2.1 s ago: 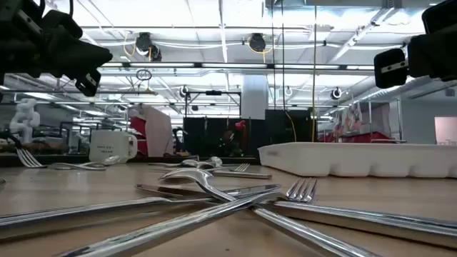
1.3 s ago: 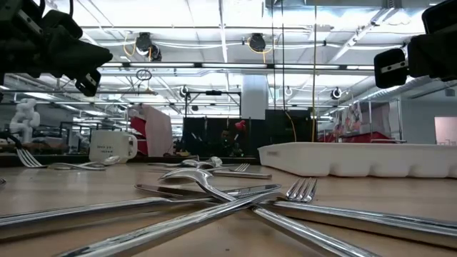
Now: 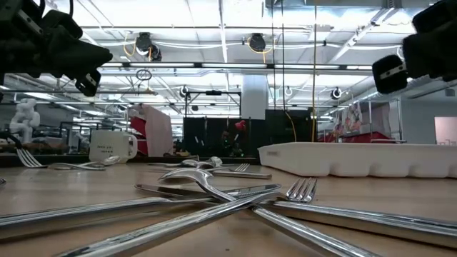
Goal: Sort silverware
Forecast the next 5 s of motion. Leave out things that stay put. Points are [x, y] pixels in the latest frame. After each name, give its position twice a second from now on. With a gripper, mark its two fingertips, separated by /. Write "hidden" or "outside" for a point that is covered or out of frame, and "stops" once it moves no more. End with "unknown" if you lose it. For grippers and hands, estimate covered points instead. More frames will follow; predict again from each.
robot's left gripper: [111, 59]/[108, 56] [119, 66]/[117, 64] [121, 28]/[119, 24] [119, 3]/outside outside [122, 1]/outside outside outside outside outside outside
robot's right gripper: [403, 41]/[402, 42] [364, 26]/[363, 27] [353, 33]/[353, 34] [353, 32]/[351, 37] [355, 28]/[348, 46] [351, 41]/[346, 59] [350, 47]/[345, 66] [350, 49]/[345, 67] [349, 53]/[345, 71] stops

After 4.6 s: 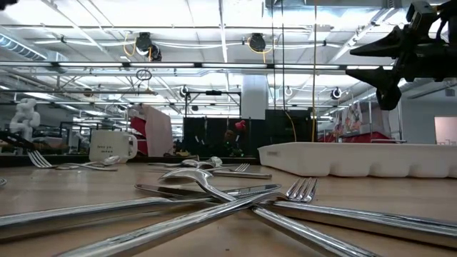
silver fork: hidden hidden hidden hidden [109, 23] [184, 33] [267, 59] [285, 99] [294, 128] [292, 140] [293, 143]
silver utensil with rounded handle: [1, 182] [1, 182] [1, 182] [20, 176] [33, 173] stops
robot's left gripper: outside outside outside outside outside [213, 43]/[213, 43] [278, 74]/[277, 75] [303, 119]/[303, 120] [296, 132]/[296, 132] [297, 150]/[297, 150] [301, 150]/[297, 155]
robot's right gripper: [349, 53]/[345, 71] [349, 53]/[345, 71] [349, 54]/[345, 73] [349, 55]/[345, 73] [349, 63]/[346, 81] [349, 70]/[347, 88] [347, 74]/[346, 90] stops

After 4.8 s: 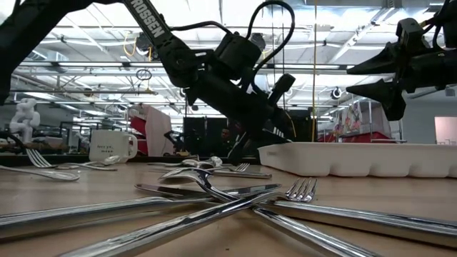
silver fork: [292, 143] [293, 142] [295, 140] [295, 138] [295, 135] [300, 129] [304, 124] hidden hidden hidden hidden
robot's left gripper: [298, 153]/[296, 155] [301, 150]/[298, 155] [305, 145]/[302, 150] [296, 145]/[293, 150] [295, 142]/[292, 147] [292, 140]/[290, 146] [303, 123]/[302, 128] [287, 128]/[286, 133] [219, 52]/[222, 51] [119, 81]/[123, 82] [118, 121]/[121, 120]

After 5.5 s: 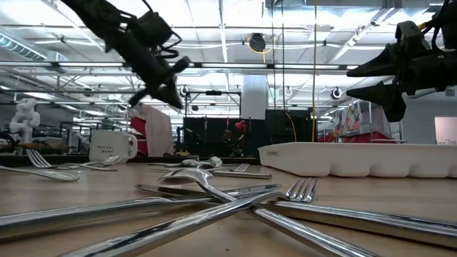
silver fork: [185, 158] [185, 158] [185, 158] [185, 158] [185, 158] [185, 158] [185, 158] [191, 159] [195, 161] stops
robot's left gripper: [183, 109]/[184, 108] [209, 118]/[210, 118] [203, 138]/[202, 138] [199, 142]/[198, 142] [212, 135]/[211, 136] [203, 135]/[198, 139] [198, 138]/[192, 141] [199, 159]/[193, 162] [194, 155]/[194, 155] [183, 134]/[184, 134] [182, 139]/[188, 137]

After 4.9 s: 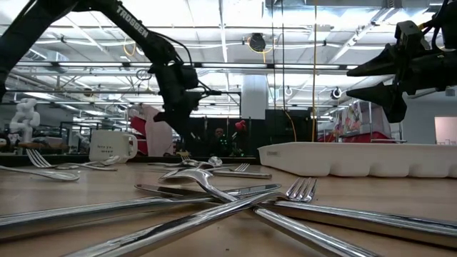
silver fork: [196, 161] [196, 161] [198, 157] [205, 137] [231, 112] [274, 105] [284, 129] [287, 135] [289, 143] [289, 152] hidden
robot's left gripper: [182, 136]/[187, 134] [179, 153]/[186, 151] [186, 164]/[188, 163] [193, 142]/[194, 142] [217, 85]/[217, 85] [255, 92]/[255, 92] [271, 106]/[271, 106] [273, 112]/[273, 112] [279, 122]/[279, 122] [281, 135]/[281, 135] [278, 141]/[280, 138]

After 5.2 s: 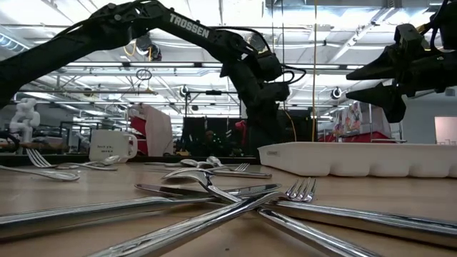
silver fork: hidden hidden hidden hidden hidden hidden hidden [391, 64] [356, 86] [298, 124] [302, 128]
robot's left gripper: [278, 139]/[280, 137] [231, 120]/[236, 118] [212, 96]/[215, 92] [194, 10]/[198, 5] outside outside stops
robot's right gripper: [345, 79]/[345, 96] [345, 79]/[345, 96] [362, 100]/[362, 121] [443, 89]/[434, 104] outside outside outside [381, 69]/[381, 69] [309, 95]/[309, 95] [269, 125]/[269, 125] [273, 130]/[273, 130]

